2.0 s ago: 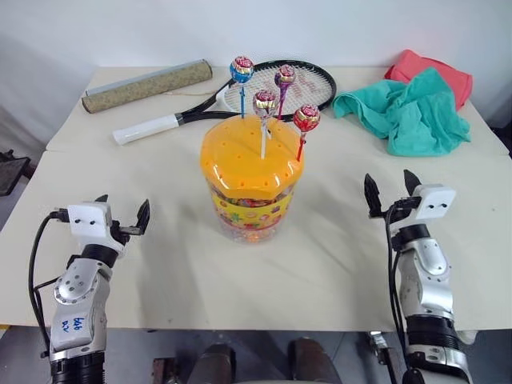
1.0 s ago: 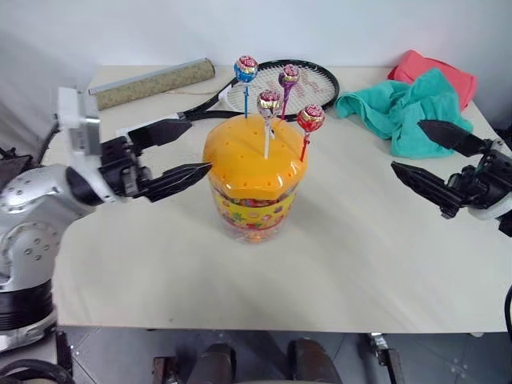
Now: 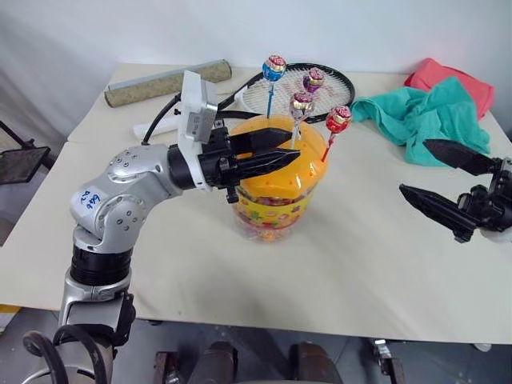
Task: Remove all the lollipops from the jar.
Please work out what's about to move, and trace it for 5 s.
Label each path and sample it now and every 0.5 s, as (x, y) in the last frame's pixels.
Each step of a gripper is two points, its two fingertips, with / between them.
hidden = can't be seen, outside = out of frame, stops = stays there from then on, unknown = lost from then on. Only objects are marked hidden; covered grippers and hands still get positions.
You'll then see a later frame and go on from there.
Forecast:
white-stick lollipop: (300, 119) (276, 118) (154, 102) (106, 226) (117, 234) (126, 232) hidden hidden hidden (123, 234) (118, 235)
blue lollipop: (273, 82) (277, 83) (258, 84) (274, 85) (266, 85) (280, 85) (270, 83) (219, 118) (139, 177) (59, 236) (89, 239)
red lollipop: (336, 129) (337, 132) (315, 139) (329, 139) (321, 139) (333, 140) (324, 139) (323, 139) (326, 139) (329, 139) (325, 139)
purple lollipop: (311, 90) (314, 91) (301, 96) (314, 96) (306, 96) (319, 97) (309, 95) (309, 95) (312, 95) (315, 95) (309, 96)
left gripper: (293, 134)/(301, 153) (275, 135)/(279, 140) (169, 124)/(174, 128) (110, 236)/(114, 238) (125, 242)/(129, 243) (188, 124)/(195, 154) (265, 87)/(270, 119) (232, 124)/(235, 145) (149, 184)/(152, 196) (66, 243)/(70, 247) (85, 233)/(91, 238)
right gripper: (423, 142)/(399, 186) (418, 165)/(405, 213) (416, 159)/(402, 204) (386, 182)/(377, 231) (374, 185)/(366, 235) (434, 135)/(410, 191) (459, 139)/(428, 191) (445, 146)/(415, 198) (417, 149)/(395, 201) (390, 151)/(375, 203) (381, 160)/(368, 210)

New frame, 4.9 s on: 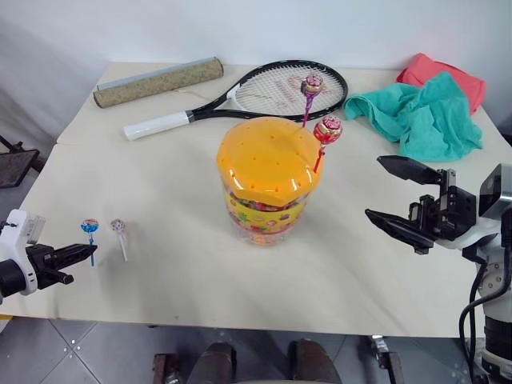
white-stick lollipop: (120, 237) (110, 228) (102, 236) (106, 236) (112, 235) (106, 238) (102, 240) (104, 239) (104, 239) (106, 238) (94, 248)
blue lollipop: (90, 238) (85, 242) (81, 248) (84, 246) (89, 243) (83, 247) (79, 249) (80, 248) (81, 248) (83, 247) (72, 254)
red lollipop: (326, 139) (321, 138) (313, 139) (318, 140) (411, 132) (419, 196) (415, 213) (419, 214) (421, 215) (423, 217) (412, 210)
purple lollipop: (310, 96) (306, 96) (298, 95) (302, 95) (312, 95) (301, 95) (295, 94) (298, 94) (329, 95) (402, 99) (455, 202)
left gripper: (93, 245)/(98, 246) (53, 186)/(66, 202) (180, 147)/(185, 197) (169, 149)/(178, 197) (167, 153)/(176, 200) (173, 161)/(179, 208) (162, 158)/(170, 204) (148, 154)/(160, 197) (152, 157)/(163, 200) (171, 161)/(177, 209) (187, 172)/(189, 224)
right gripper: (377, 158)/(365, 210) (398, 165)/(383, 210) (350, 143)/(335, 189) (312, 149)/(306, 162) (399, 143)/(395, 147) (417, 202)/(413, 206) (408, 158)/(397, 181) (336, 111)/(321, 138) (317, 101)/(305, 116) (393, 103)/(389, 107) (453, 202)/(449, 205)

